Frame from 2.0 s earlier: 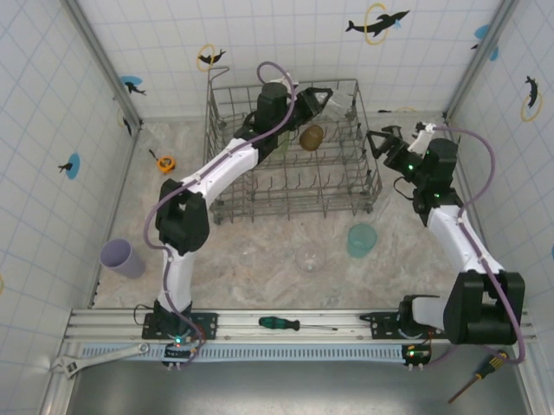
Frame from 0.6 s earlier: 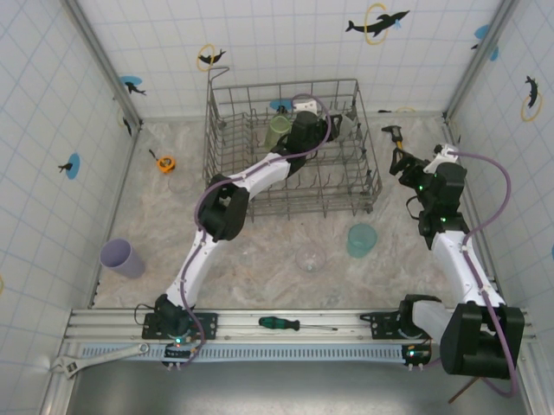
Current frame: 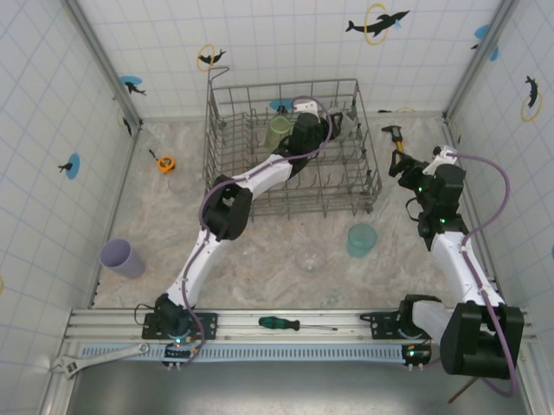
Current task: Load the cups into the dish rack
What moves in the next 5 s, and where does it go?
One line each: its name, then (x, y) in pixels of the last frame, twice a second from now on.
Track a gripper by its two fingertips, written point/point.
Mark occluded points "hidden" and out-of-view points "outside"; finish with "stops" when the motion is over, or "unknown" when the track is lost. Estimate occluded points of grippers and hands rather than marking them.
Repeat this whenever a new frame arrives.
clear plastic cup: (345, 124) (345, 125) (346, 127) (348, 136) (348, 140) stops
robot's left gripper: (329, 120)/(342, 117) (330, 119)/(343, 116) (331, 120)/(345, 117) (335, 124)/(353, 123) (339, 130)/(363, 128) (332, 106)/(358, 104) (312, 137)/(338, 138) (323, 188)/(351, 194) (333, 230)/(361, 238) (336, 234)/(366, 240) (343, 234)/(362, 237)
robot's right gripper: (396, 151)/(422, 163) (396, 151)/(422, 163) (396, 151)/(421, 163) (395, 151)/(421, 163) (395, 151)/(420, 163) (389, 149)/(413, 161) (383, 154)/(408, 168) (386, 164)/(413, 180) (387, 170)/(414, 186) (389, 170)/(417, 186) (390, 174)/(418, 189)

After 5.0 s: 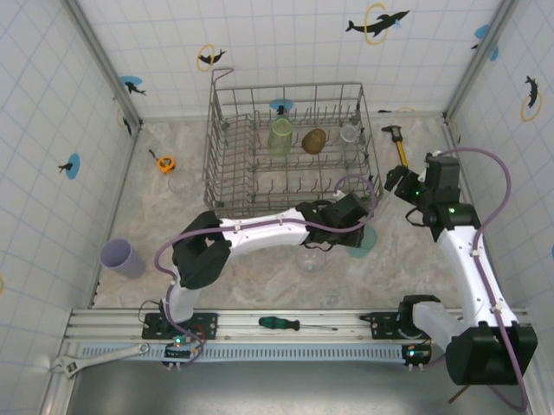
teal plastic cup: (362, 239) (366, 235) (370, 237) (393, 219) (388, 185) (351, 147) (298, 133) (293, 133) (291, 134) (288, 128) (285, 123)
robot's left gripper: (343, 234)/(362, 237) (352, 234)/(353, 234) (357, 237)/(358, 237) (379, 221)/(380, 221) (376, 190)/(377, 190) (333, 148)/(333, 147) (284, 143)/(284, 143) (278, 141)/(278, 141) (279, 143)/(279, 143) (278, 137)/(278, 137) (275, 133)/(275, 133)
robot's right gripper: (390, 174)/(418, 189) (389, 175)/(417, 189) (397, 173)/(426, 188) (413, 161)/(443, 178) (414, 157)/(442, 173) (400, 150)/(421, 166) (356, 150)/(372, 158) (329, 140)/(342, 146) (314, 134)/(320, 140) (304, 123)/(307, 130) (299, 113)/(300, 121)

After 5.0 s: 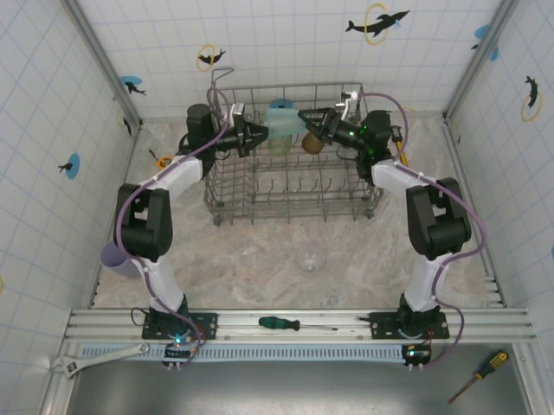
teal plastic cup: (285, 123) (287, 123) (287, 123) (287, 118) (293, 123) (299, 128) (282, 127) (278, 150) (270, 155) (266, 160) (265, 166)
robot's left gripper: (275, 133)/(275, 133) (276, 134)/(276, 133) (277, 134)/(277, 133) (278, 130)/(278, 130) (278, 130)/(279, 123) (272, 100)/(273, 84) (236, 96)/(247, 77) (191, 120)/(212, 104) (182, 153)/(206, 138) (183, 167)/(207, 152) (185, 171)/(209, 155)
robot's right gripper: (299, 113)/(300, 121) (303, 112)/(305, 121) (298, 115)/(300, 126) (285, 112)/(286, 121) (286, 112)/(290, 121) (295, 124)/(307, 130) (276, 126)/(295, 125) (270, 152)/(290, 148) (261, 156)/(281, 151) (258, 161)/(277, 155) (249, 160)/(276, 152)

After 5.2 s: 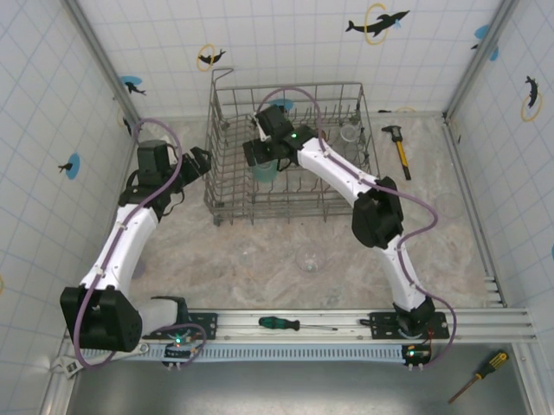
purple plastic cup: (122, 259) (122, 259) (122, 259) (122, 259) (122, 259) (122, 259) (122, 259) (123, 258) (128, 245) (136, 215) (151, 163)
robot's left gripper: (185, 170)/(208, 155) (183, 171)/(207, 156) (169, 177)/(194, 158) (148, 199)/(167, 172) (130, 222)/(144, 191) (124, 236)/(139, 206) (114, 254)/(127, 224) (115, 253)/(124, 232) (125, 242)/(125, 241) (138, 204)/(139, 203) (145, 157)/(146, 157)
robot's right gripper: (248, 154)/(275, 146) (265, 134)/(297, 123) (290, 154)/(321, 146) (309, 155)/(339, 151) (309, 153)/(338, 150) (308, 153)/(337, 150) stops

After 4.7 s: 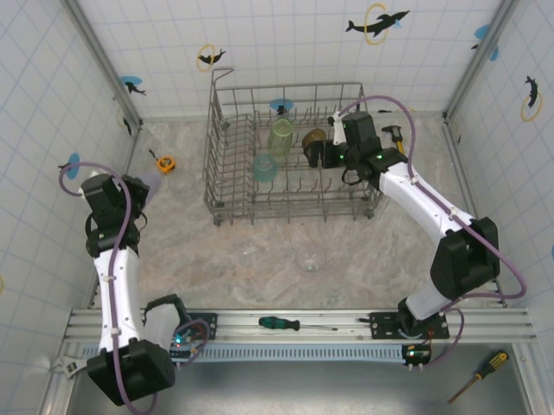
purple plastic cup: (140, 189) (158, 146) (197, 134) (237, 122) (254, 120) (272, 118) (282, 121) (285, 123) (286, 121) (288, 121) (295, 122)
robot's left gripper: (138, 181)/(138, 181) (151, 144)/(152, 144) (191, 130)/(191, 129) (226, 122)/(227, 122) (254, 119)/(254, 119) (261, 118)/(261, 118) (269, 119)/(269, 119) (273, 120)/(272, 120) (273, 119)/(273, 118) (275, 119)/(275, 119) (273, 124)/(274, 117)
robot's right gripper: (305, 151)/(334, 149) (306, 156)/(333, 155) (305, 157)/(333, 157) (313, 153)/(337, 159) (307, 131)/(325, 138) (300, 116)/(312, 125) (291, 102)/(301, 112) (286, 108)/(294, 118) (290, 110)/(294, 118) (294, 110)/(298, 118) (300, 114)/(308, 121)

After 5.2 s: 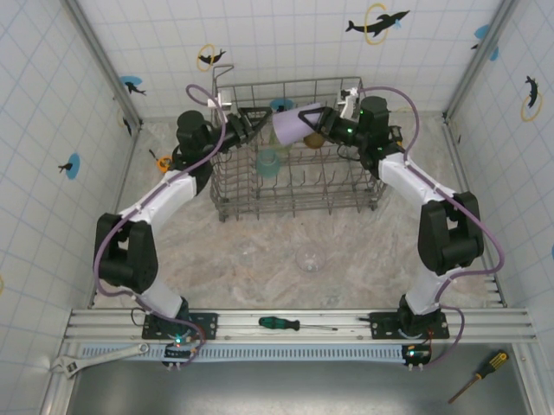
purple plastic cup: (298, 123) (299, 121) (298, 126) (298, 137) (301, 141) (304, 145) (307, 144) (310, 142) (310, 145) (310, 150) (309, 155)
robot's left gripper: (267, 120)/(271, 111) (239, 125)/(252, 111) (207, 134)/(223, 117) (192, 144)/(212, 127) (189, 153)/(210, 136) (189, 159)/(210, 142) (189, 161)/(210, 144) (191, 162)/(212, 146) (195, 161)/(214, 144) (194, 162)/(213, 145) (200, 172)/(219, 156)
robot's right gripper: (301, 114)/(310, 121) (299, 113)/(313, 117) (293, 117)/(312, 117) (293, 129)/(313, 127) (295, 139)/(315, 136) (294, 140)/(313, 135) (300, 128)/(321, 124) (303, 131)/(323, 127) (302, 148)/(322, 145) (292, 151)/(321, 148) (294, 141)/(325, 139)

